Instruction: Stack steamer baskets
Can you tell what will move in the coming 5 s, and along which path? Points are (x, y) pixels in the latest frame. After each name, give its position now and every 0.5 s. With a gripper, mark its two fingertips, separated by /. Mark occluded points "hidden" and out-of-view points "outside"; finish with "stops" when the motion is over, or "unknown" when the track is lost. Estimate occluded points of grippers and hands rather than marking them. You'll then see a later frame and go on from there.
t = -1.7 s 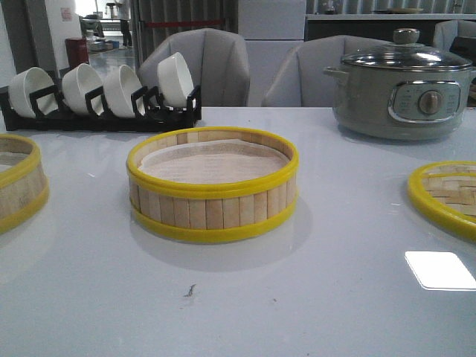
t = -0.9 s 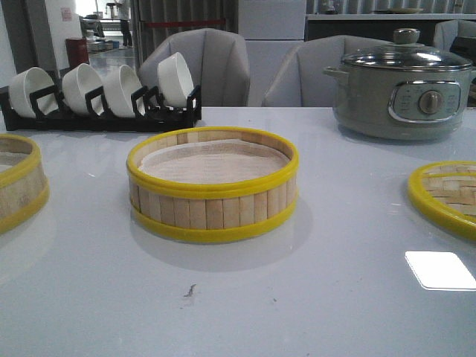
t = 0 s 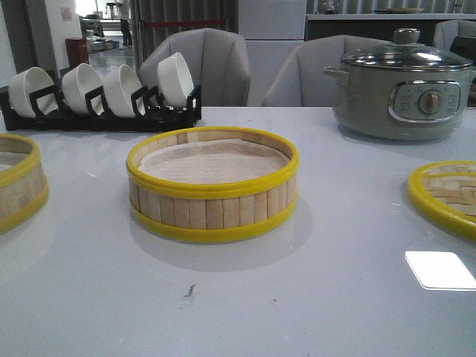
bamboo steamer basket with yellow rims: (15, 182) (15, 182) (15, 182) (15, 182) (15, 182) (30, 167) (58, 140) (85, 113) (149, 106) (184, 120) (203, 137)
left gripper: outside (0, 159)/(38, 165) (1, 147)/(50, 151) (5, 157)/(50, 163) (9, 168)/(50, 175) (39, 153)/(74, 160) (90, 118)/(117, 124) (140, 83)/(159, 89) (210, 74)/(225, 80) (248, 94)/(263, 100) (269, 117)/(285, 123)

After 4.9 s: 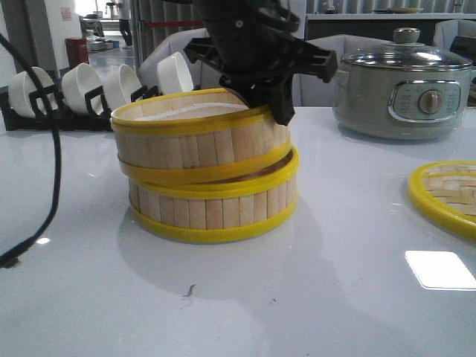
left gripper: (269, 118)/(284, 124) (270, 110)/(293, 117) (272, 103)/(302, 111) (277, 84)/(313, 92) outside outside outside outside outside outside outside

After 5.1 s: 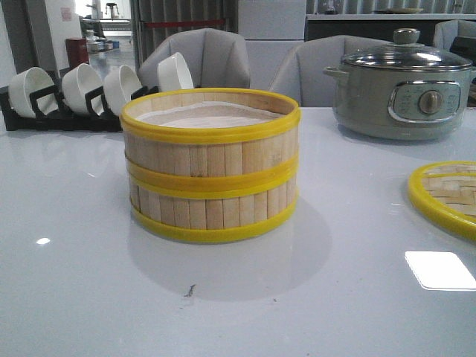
woven steamer lid with yellow rim: (455, 198) (455, 198) (455, 198) (455, 198) (455, 198) (455, 198) (449, 175) (349, 60) (229, 80) (211, 94) (210, 100)
right gripper: outside outside outside outside outside outside (475, 152)/(475, 152) (345, 31)/(366, 27) (221, 50)/(243, 47) (201, 65)/(224, 62) (199, 71)/(224, 67)

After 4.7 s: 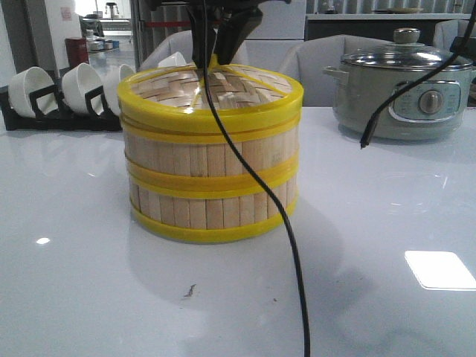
right gripper: (201, 68)/(224, 64) (198, 73)/(225, 69) (196, 71)/(227, 66) (200, 12)/(238, 8) outside outside outside outside outside outside outside

